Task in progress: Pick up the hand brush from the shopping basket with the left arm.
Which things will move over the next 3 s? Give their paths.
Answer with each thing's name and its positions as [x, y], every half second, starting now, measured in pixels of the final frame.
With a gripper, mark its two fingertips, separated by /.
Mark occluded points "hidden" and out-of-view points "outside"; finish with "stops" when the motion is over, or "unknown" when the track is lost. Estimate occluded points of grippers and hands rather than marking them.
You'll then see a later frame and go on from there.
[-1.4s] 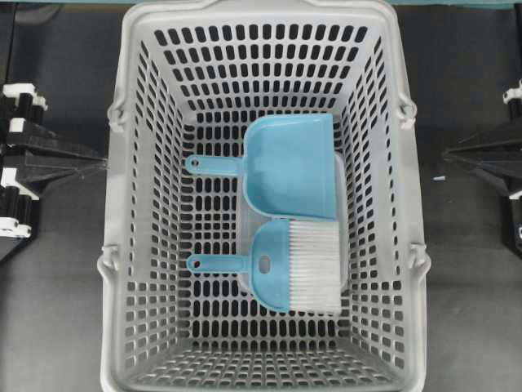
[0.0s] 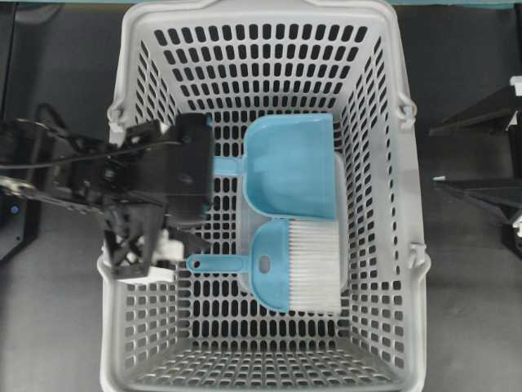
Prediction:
robot's left gripper: [213, 203]/[210, 250] [225, 228]/[221, 292] [220, 241]/[217, 299] [221, 247]/[218, 302] [231, 260]/[230, 294] [232, 271]/[231, 289] [217, 246]/[216, 270]

